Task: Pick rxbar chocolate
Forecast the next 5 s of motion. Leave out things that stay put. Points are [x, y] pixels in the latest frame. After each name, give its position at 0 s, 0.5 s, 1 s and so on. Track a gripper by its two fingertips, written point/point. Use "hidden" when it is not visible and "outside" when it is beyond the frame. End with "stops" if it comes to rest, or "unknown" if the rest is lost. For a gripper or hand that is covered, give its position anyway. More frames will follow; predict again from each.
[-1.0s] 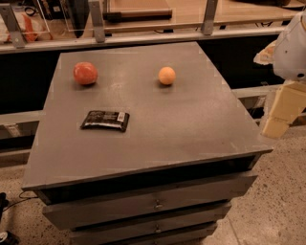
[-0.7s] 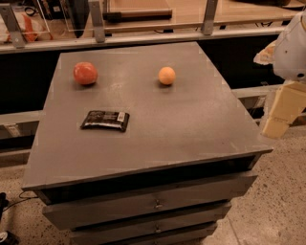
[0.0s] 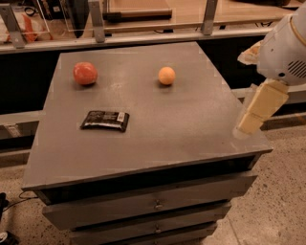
robot gripper: [239, 134]/[240, 58] [225, 134]/[232, 61] [216, 139]/[230, 68] [195, 150]/[217, 84] [176, 158]/[198, 94] [160, 161]/[184, 98] [146, 158]/[174, 97] [141, 155]/[166, 93] [131, 151]/[154, 90] [122, 149]/[145, 92] [115, 145]/[138, 92]

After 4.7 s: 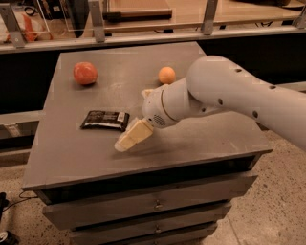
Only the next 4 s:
black rxbar chocolate bar: [105, 121] [105, 121] [105, 121] [105, 121] [105, 121] [105, 121] [105, 121] [103, 117] [96, 110]
robot gripper: [119, 148]/[142, 93] [113, 144]/[136, 92] [107, 140]/[130, 91] [103, 138]/[123, 91] [102, 137]/[121, 90] [100, 135]/[116, 96] [99, 131]/[112, 101] [98, 122]/[104, 106] [92, 116]/[98, 99]

